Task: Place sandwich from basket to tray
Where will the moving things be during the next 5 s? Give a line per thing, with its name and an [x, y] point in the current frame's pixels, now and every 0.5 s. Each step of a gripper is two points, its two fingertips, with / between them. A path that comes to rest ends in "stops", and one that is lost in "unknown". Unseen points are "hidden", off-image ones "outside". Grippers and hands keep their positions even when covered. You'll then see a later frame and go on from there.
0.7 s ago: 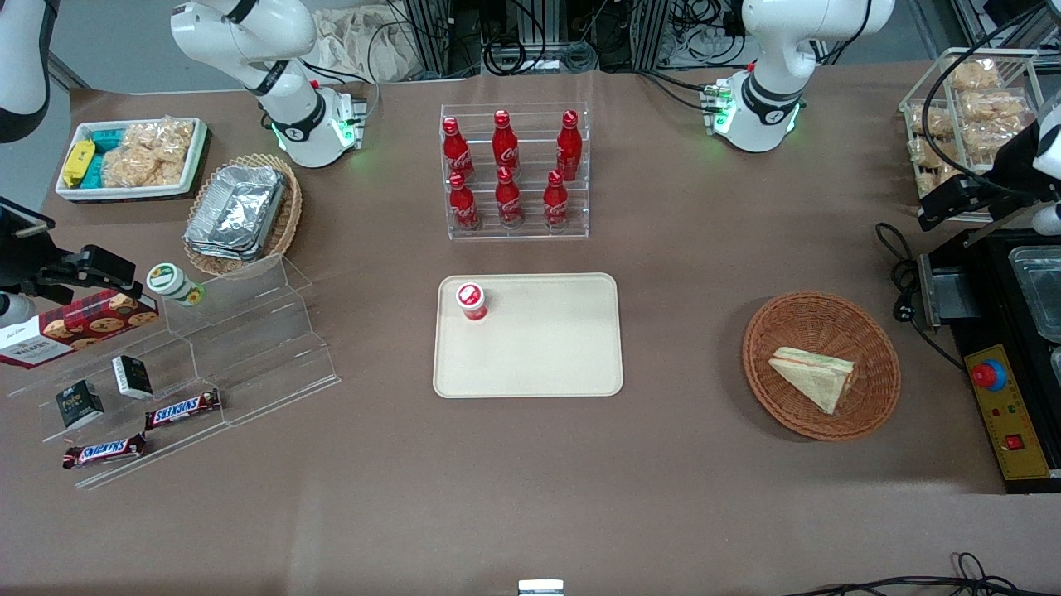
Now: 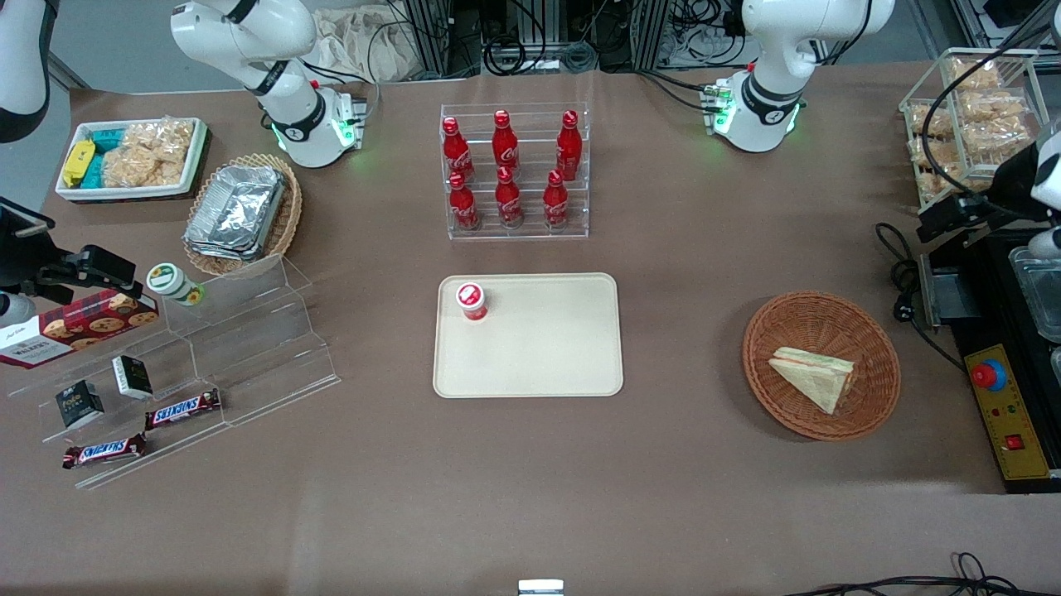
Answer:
wrapped triangular sandwich: [817, 376] [817, 376] [817, 376] [815, 376] [807, 378] [812, 377] [861, 337] [869, 265] [768, 247] [647, 297] [594, 331]
gripper: [925, 248]/[986, 236] [910, 305]/[958, 287] [874, 374]/[902, 347] [846, 403]/[867, 373] [816, 411]/[837, 381] [829, 399]/[839, 390] [880, 360]/[891, 353] [895, 275]/[907, 270] [778, 241]/[790, 235] [649, 327]/[659, 321] [588, 355]/[596, 350]

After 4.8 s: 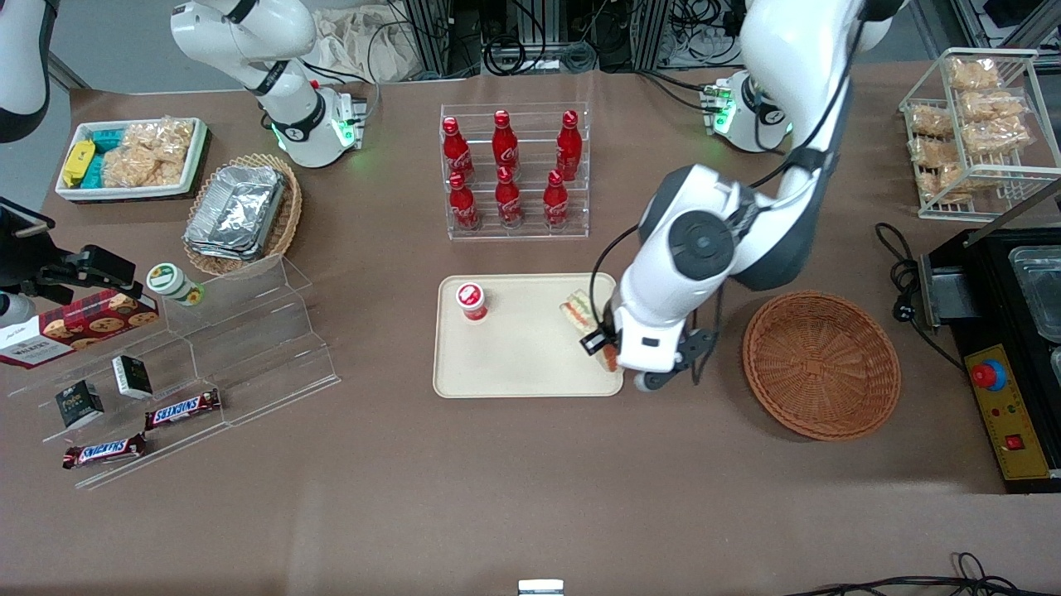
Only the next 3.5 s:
gripper: [603, 348]/[611, 342] [584, 358]/[591, 353] [577, 351]/[591, 344] [565, 365]/[603, 341] [643, 351]/[682, 315] [760, 340]/[800, 300] [889, 323]/[940, 293] [905, 275]/[966, 259]

